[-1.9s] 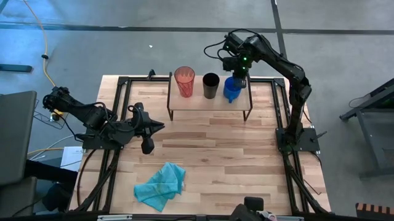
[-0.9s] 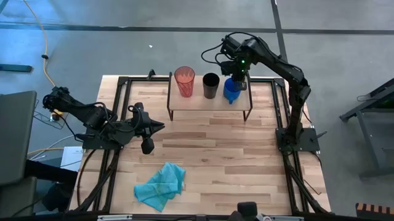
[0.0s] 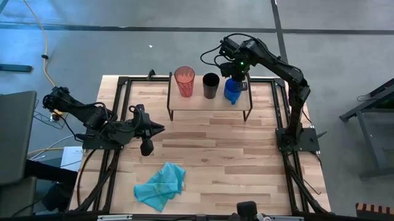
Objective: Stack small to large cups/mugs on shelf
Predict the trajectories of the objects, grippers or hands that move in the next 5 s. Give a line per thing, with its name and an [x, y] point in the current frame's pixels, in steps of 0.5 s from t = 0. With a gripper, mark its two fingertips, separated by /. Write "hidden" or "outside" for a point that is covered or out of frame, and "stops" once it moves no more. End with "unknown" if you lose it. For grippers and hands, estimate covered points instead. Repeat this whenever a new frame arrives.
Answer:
robot's left gripper: [164, 127]/[165, 129] [164, 127]/[165, 129] [164, 127]/[165, 129] [164, 127]/[165, 129] [164, 127]/[165, 129] [164, 128]/[165, 129] [164, 128]/[165, 129] [168, 122]/[168, 123] [167, 115]/[168, 117] [143, 86]/[144, 88] [135, 60]/[136, 63]
robot's right gripper: [233, 80]/[233, 79] [233, 80]/[233, 79] [233, 81]/[232, 78] [233, 80]/[233, 77] [233, 81]/[233, 78] [234, 80]/[234, 76] [241, 74]/[241, 71] [260, 69]/[261, 65] [297, 76]/[298, 71] [319, 84]/[319, 79] [325, 90]/[323, 84]

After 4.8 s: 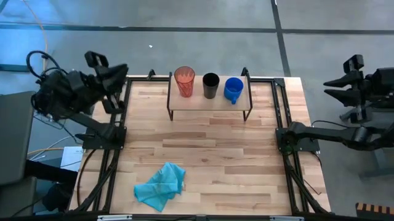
robot's left gripper: [127, 65]/[128, 67] [152, 72]/[152, 74] [132, 86]/[132, 87] [141, 94]/[141, 95] [136, 98]/[135, 99] [142, 104]/[142, 104] [145, 108]/[145, 109] [145, 109]/[145, 110] [145, 109]/[145, 110] stops
robot's right gripper: [321, 89]/[321, 84] [305, 92]/[303, 87] [294, 95]/[293, 90] [280, 100]/[279, 96] [272, 103]/[271, 100] [262, 103]/[261, 100] [255, 99]/[256, 98] [256, 107]/[257, 105] [250, 112]/[250, 110] [250, 116]/[250, 113] [249, 116]/[249, 114]

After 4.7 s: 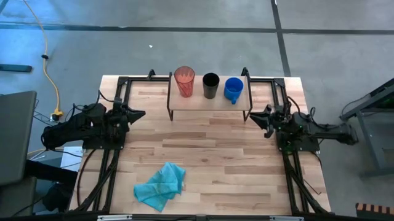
robot's left gripper: [146, 112]/[146, 113] [146, 112]/[146, 112] [145, 116]/[146, 116] [145, 113]/[145, 114] [151, 123]/[150, 124] [150, 126]/[149, 127] [150, 130]/[150, 132] [154, 132]/[154, 133] stops
robot's right gripper: [249, 116]/[249, 114] [248, 119]/[248, 116] [248, 119]/[248, 116] [248, 119]/[248, 116] [248, 119]/[248, 116] [248, 118]/[248, 115] [248, 118]/[248, 115] [248, 118]/[248, 115] [248, 118]/[248, 116] [245, 128]/[244, 125] [244, 134]/[244, 131]

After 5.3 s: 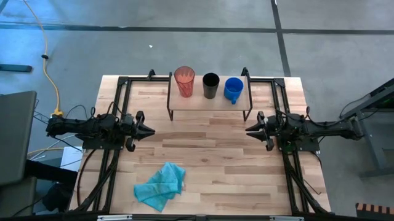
robot's right gripper: [246, 134]/[245, 131] [250, 132]/[249, 128] [251, 131]/[250, 128] [262, 125]/[261, 121] [256, 125]/[255, 121] [256, 125]/[255, 121] [254, 130]/[253, 127] [250, 130]/[250, 127] [247, 126]/[247, 123] stops

